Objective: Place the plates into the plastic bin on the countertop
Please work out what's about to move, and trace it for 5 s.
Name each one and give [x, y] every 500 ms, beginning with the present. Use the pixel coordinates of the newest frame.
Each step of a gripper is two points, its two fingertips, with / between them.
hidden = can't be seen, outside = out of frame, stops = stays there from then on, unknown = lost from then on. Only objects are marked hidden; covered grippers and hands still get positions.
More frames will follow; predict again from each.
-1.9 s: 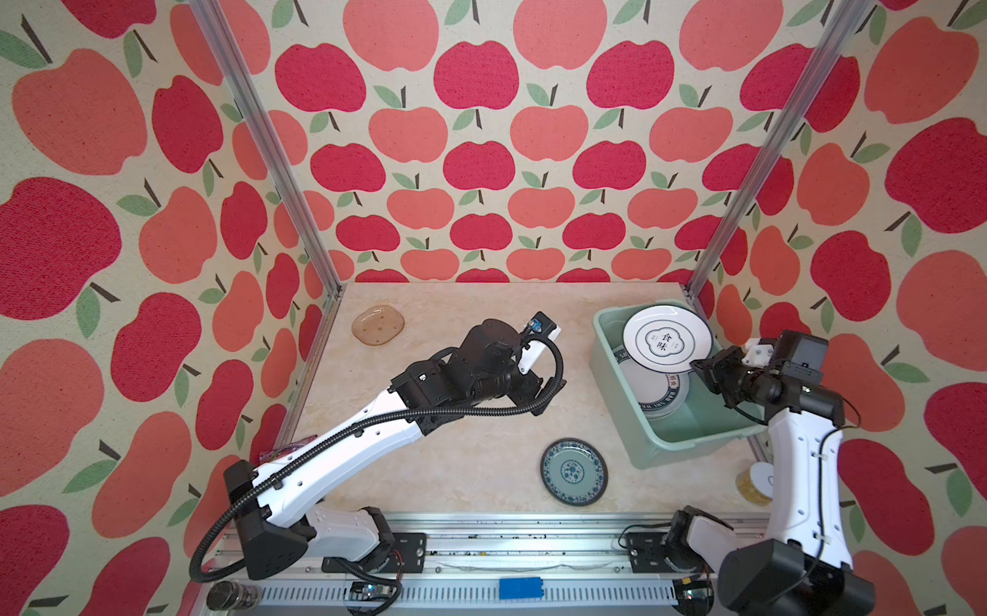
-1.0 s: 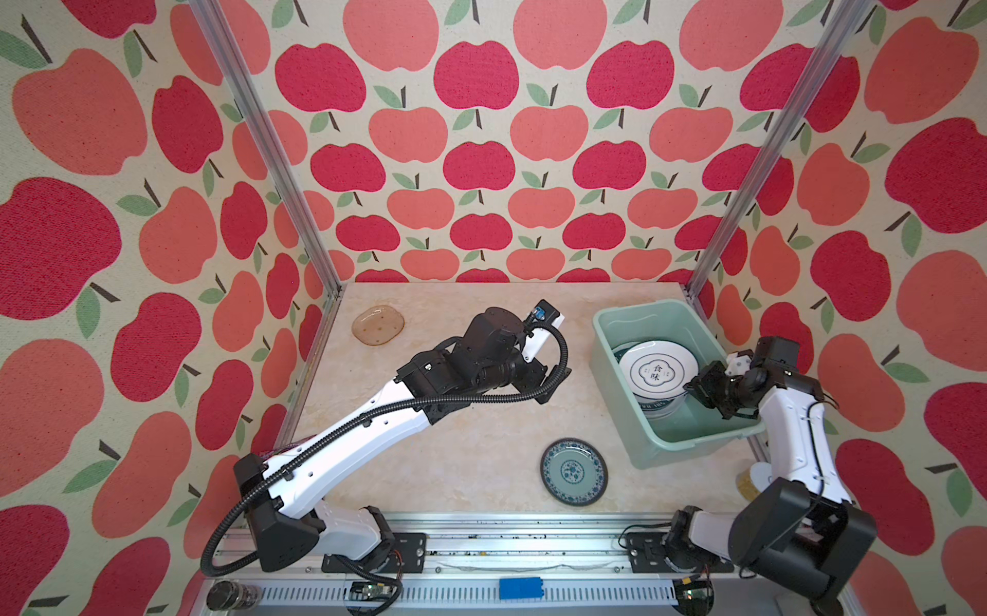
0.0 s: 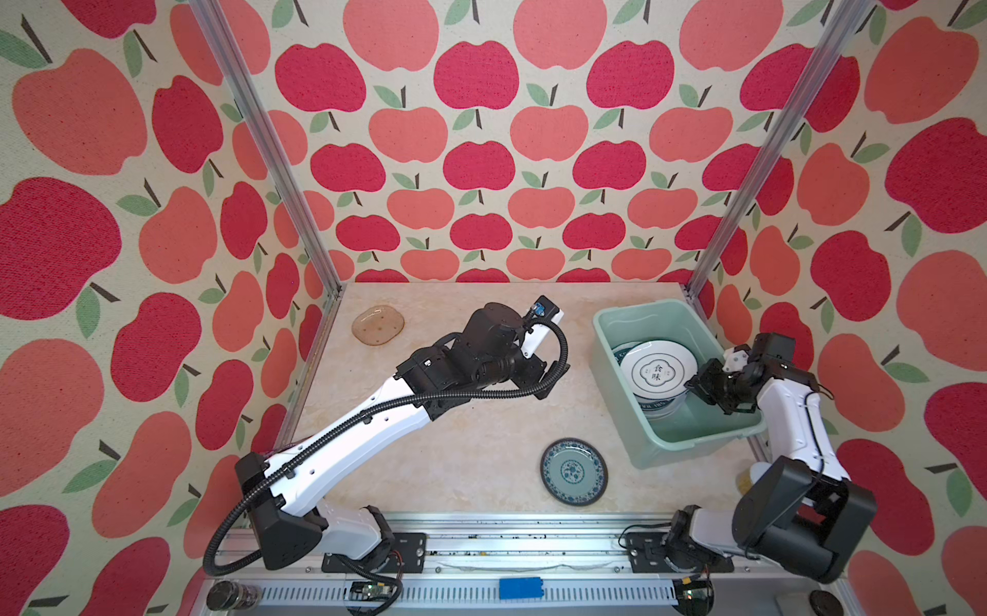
robot's left gripper: [532, 335]/[568, 367] [534, 338]/[569, 370] [532, 336]/[567, 368] [530, 336]/[565, 367] [530, 335]/[564, 366] [528, 334]/[564, 365] [514, 326]/[552, 355] [425, 316]/[470, 322] [363, 373]/[391, 342] [437, 388]/[466, 365] [502, 416]/[533, 428]
robot's right gripper: [686, 384]/[687, 386] [688, 382]/[689, 383] [686, 379]/[689, 383] [680, 372]/[684, 375] [682, 368]/[685, 371] [683, 366]/[687, 369] [669, 354]/[683, 365] [597, 331]/[616, 334] [506, 342]/[525, 342] [553, 419]/[579, 415] [582, 475]/[609, 472]

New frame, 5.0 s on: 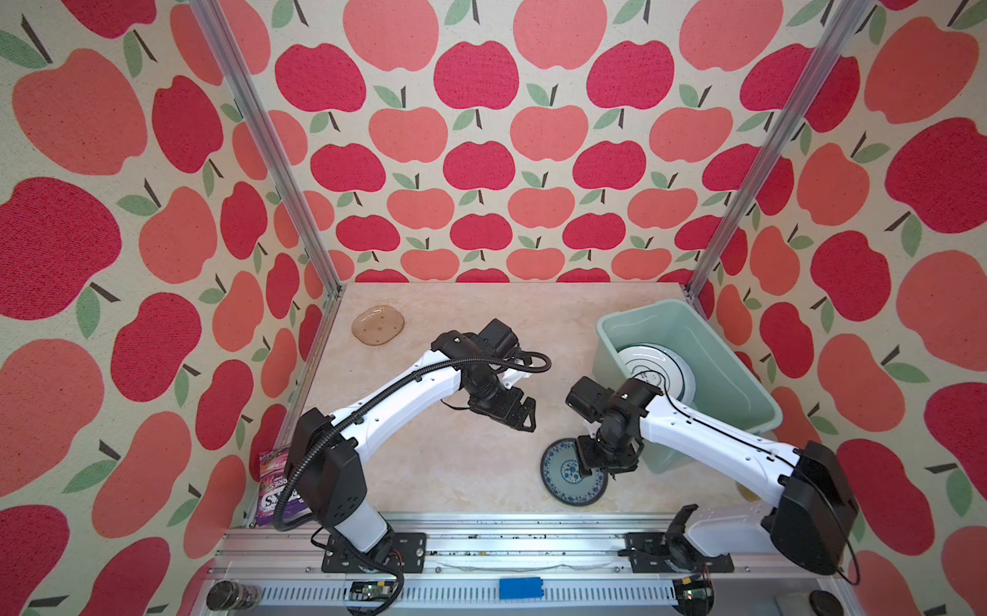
blue patterned plate: [574, 471] [574, 471] [562, 466] [535, 457] [514, 450] [503, 439] [507, 419] [533, 387] [599, 337] [650, 338] [661, 355]
robot's left gripper: [502, 416]/[533, 429] [503, 411]/[534, 430] [503, 409]/[534, 430] [467, 402]/[502, 411] [452, 404]/[487, 404] [453, 404]/[487, 403] [455, 395]/[490, 394] [455, 385]/[486, 379] [489, 363]/[519, 360] [534, 371]/[568, 378] [539, 366]/[573, 373]
robot's right gripper: [582, 475]/[609, 473] [587, 497]/[615, 497] [576, 484]/[602, 487] [542, 452]/[562, 452] [536, 444]/[543, 445] [530, 436]/[532, 436] [536, 413]/[537, 414] [554, 387]/[556, 388] [634, 348]/[635, 349] [681, 361]/[682, 363] [683, 377]/[684, 379]

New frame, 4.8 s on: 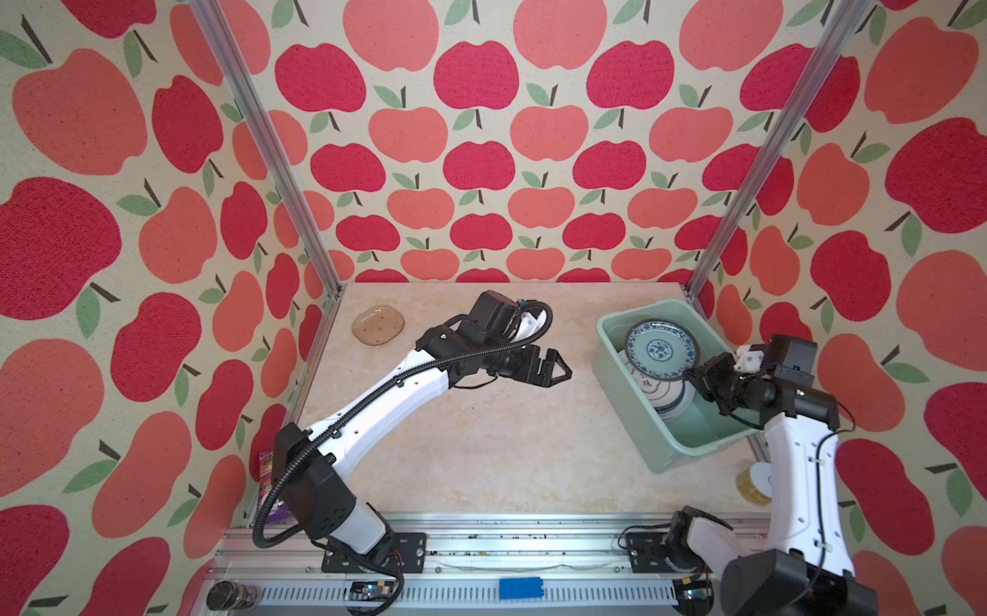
blue patterned plate: [660, 350] [661, 364] [660, 373] [658, 377] stops
robot's left gripper: [537, 368]/[571, 375] [542, 365]/[575, 372] [540, 362]/[573, 368] [539, 360]/[572, 366] [537, 359]/[571, 364] [535, 357]/[568, 362] [527, 360]/[560, 364] [443, 337]/[476, 324] [369, 385]/[391, 352] [353, 358]/[365, 330] [357, 349]/[366, 332]
robot's right gripper: [685, 372]/[686, 373] [685, 385]/[686, 387] [687, 389]/[688, 391] [683, 392]/[684, 393] [681, 396]/[682, 398] [680, 396]/[684, 400] [680, 381]/[690, 391] [612, 317]/[631, 327] [508, 338]/[529, 341] [493, 353]/[513, 355] [477, 365]/[495, 367]

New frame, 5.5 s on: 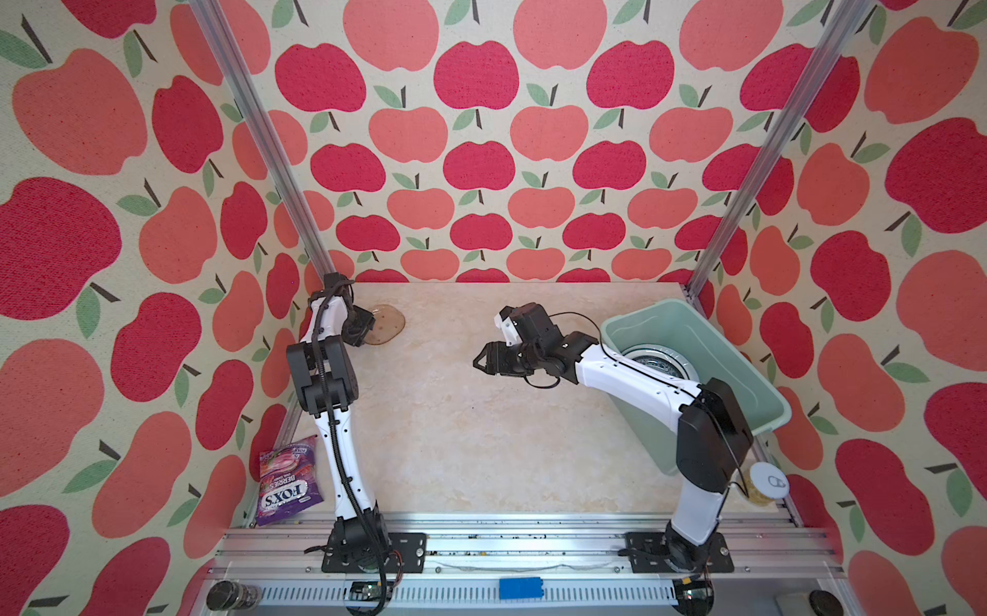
amber glass plate: [379, 323] [381, 323] [384, 320] [412, 320] [481, 322] [540, 334] [569, 347] [577, 349] [583, 344] [615, 337] [660, 347]
robot's left gripper: [363, 342]/[371, 329] [367, 343]/[371, 336] [374, 338]/[375, 336] [382, 331]/[382, 330] [449, 326]/[450, 326] [515, 343]/[516, 342] [537, 357]/[539, 357] [549, 353]/[550, 352] [549, 351]/[553, 349] [527, 347]/[560, 335] [514, 337]/[544, 325]
robot's right gripper: [474, 364]/[492, 366] [474, 364]/[492, 366] [476, 367]/[495, 369] [477, 347]/[496, 350] [548, 311]/[566, 320] [626, 353]/[648, 365] [617, 352]/[631, 364] [609, 346]/[615, 352] [613, 354]/[614, 355] [632, 351]/[632, 352] [687, 371]/[688, 372]

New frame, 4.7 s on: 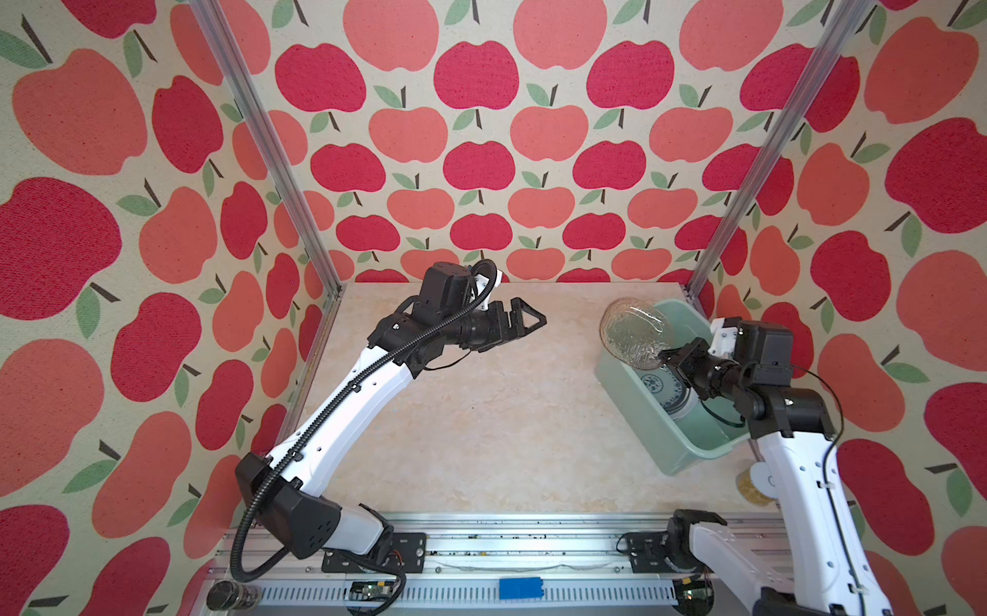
amber glass plate: [637, 334] [680, 359] [676, 373] [661, 380] stops
robot's left gripper: [515, 333]/[546, 321] [516, 339]/[545, 326] [509, 340]/[536, 325] [506, 336]/[532, 320] [506, 337]/[532, 320] [464, 324]/[495, 308] [328, 341]/[366, 314] [332, 384]/[372, 369] [341, 378]/[377, 364] [346, 371]/[382, 359] [319, 352]/[355, 332]
robot's right gripper: [661, 354]/[662, 355] [698, 383]/[699, 384] [701, 393]/[702, 394] [692, 396]/[693, 397] [682, 392]/[687, 398] [698, 342]/[712, 356] [640, 295]/[681, 299] [638, 351]/[681, 347] [640, 342]/[682, 341] [641, 340]/[684, 336] [658, 289]/[684, 290]

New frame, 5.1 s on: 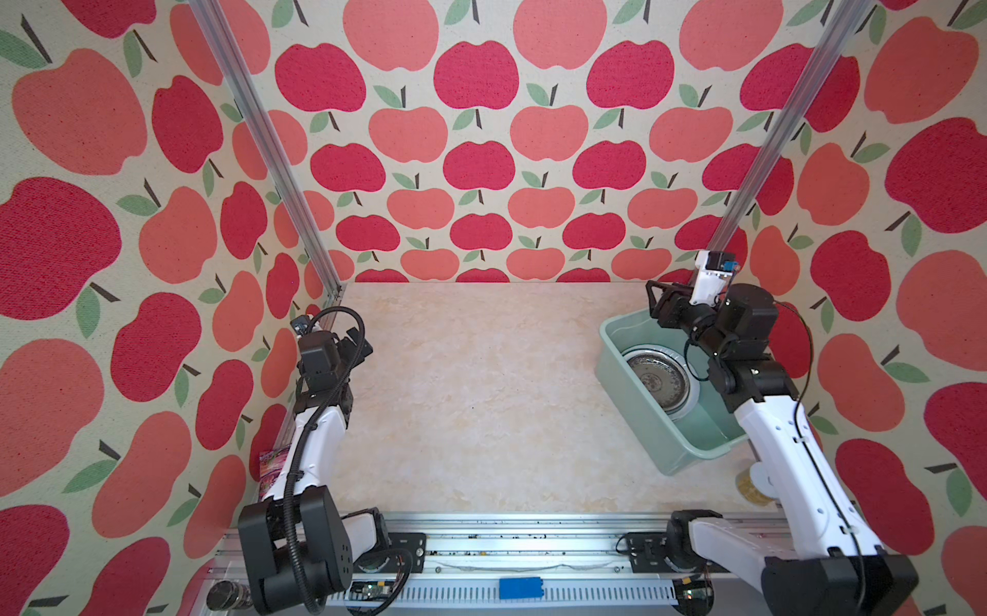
white plate with black rim: [655, 380] [655, 380] [651, 380] [643, 380] [583, 387] [521, 405] stops
blue patterned plate: [654, 383] [654, 383] [649, 383] [642, 383] [583, 390] [521, 408] stops
amber glass plate: [655, 380] [655, 380] [651, 380] [643, 380] [583, 387] [523, 407] stops
green plastic bin: [686, 387] [686, 387] [682, 386] [676, 385] [611, 380] [547, 396] stops
large plate with dark band: [660, 382] [660, 382] [655, 382] [648, 382] [586, 385] [521, 403] stops
robot's left gripper: [322, 353]/[356, 331] [354, 364]/[388, 344] [363, 362]/[395, 343] [362, 360]/[395, 340] [341, 358]/[375, 336] [315, 368]/[350, 342] [316, 373]/[351, 347] [333, 359]/[369, 339] [342, 382]/[379, 368] [363, 369]/[399, 362] [366, 374]/[401, 369]
robot's right gripper: [648, 283]/[670, 286] [599, 315]/[622, 329] [593, 323]/[609, 331] [583, 334]/[593, 337] [517, 373]/[526, 371] [459, 427]/[468, 421] [452, 428]/[464, 420] [524, 323]/[550, 312] [665, 370]/[697, 371] [638, 377]/[666, 377] [633, 366]/[671, 366]

